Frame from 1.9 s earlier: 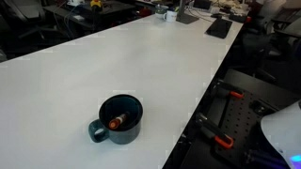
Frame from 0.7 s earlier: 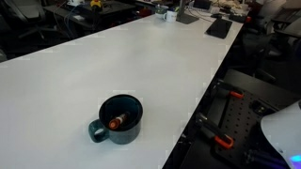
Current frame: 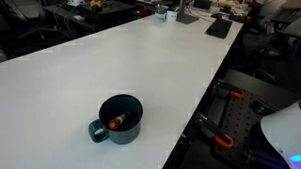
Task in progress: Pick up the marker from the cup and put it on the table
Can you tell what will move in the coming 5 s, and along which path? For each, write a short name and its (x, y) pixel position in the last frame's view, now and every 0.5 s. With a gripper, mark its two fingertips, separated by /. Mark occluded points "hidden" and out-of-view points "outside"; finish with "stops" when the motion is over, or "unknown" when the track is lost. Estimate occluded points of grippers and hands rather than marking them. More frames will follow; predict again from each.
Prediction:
gripper: outside outside outside outside outside/(154, 6) (144, 6)/(140, 14) (141, 20)/(143, 33) (142, 20)/(143, 32) (136, 30)/(137, 44) (119, 44)/(123, 62) (113, 57)/(119, 78)

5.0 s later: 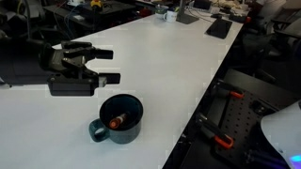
gripper: (113, 57)/(119, 78) (115, 66)/(125, 87) (115, 67)/(126, 89) (120, 70)/(130, 91) (114, 81)/(126, 103) (112, 83)/(125, 104) (113, 83)/(125, 105) (110, 85)/(123, 107) (106, 91)/(121, 115) (108, 98)/(124, 123) (116, 99)/(127, 116)

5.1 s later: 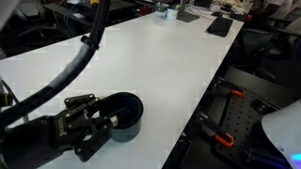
orange-capped marker: (118, 117) (118, 118) (118, 119) (118, 119) (118, 116) (117, 120) (119, 113) (122, 103) (122, 93) (122, 81) (120, 63)
gripper: (118, 100)/(127, 113) (116, 98)/(127, 114) (112, 97)/(127, 121) (114, 100)/(128, 121) (121, 106)/(127, 113) (123, 108)/(124, 110) (124, 106)/(125, 108) (132, 86)/(134, 88) (144, 74)/(145, 76) (142, 64)/(143, 66) (140, 45)/(141, 47)

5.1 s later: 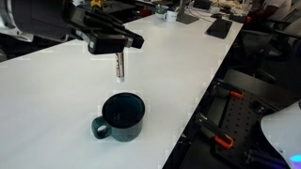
orange-capped marker: (119, 60) (130, 55) (142, 55) (142, 67) (141, 79) (140, 90) (139, 90) (137, 89) (137, 89) (135, 89) (132, 91)
gripper: (141, 44)/(142, 46) (150, 40)/(151, 42) (160, 43)/(160, 45) (159, 65)/(159, 67) (157, 77)/(158, 79) (155, 86)/(155, 88) (152, 84)/(152, 89) (151, 82)/(151, 92) (151, 82)/(151, 93) (147, 76)/(146, 92) (143, 68)/(140, 85)

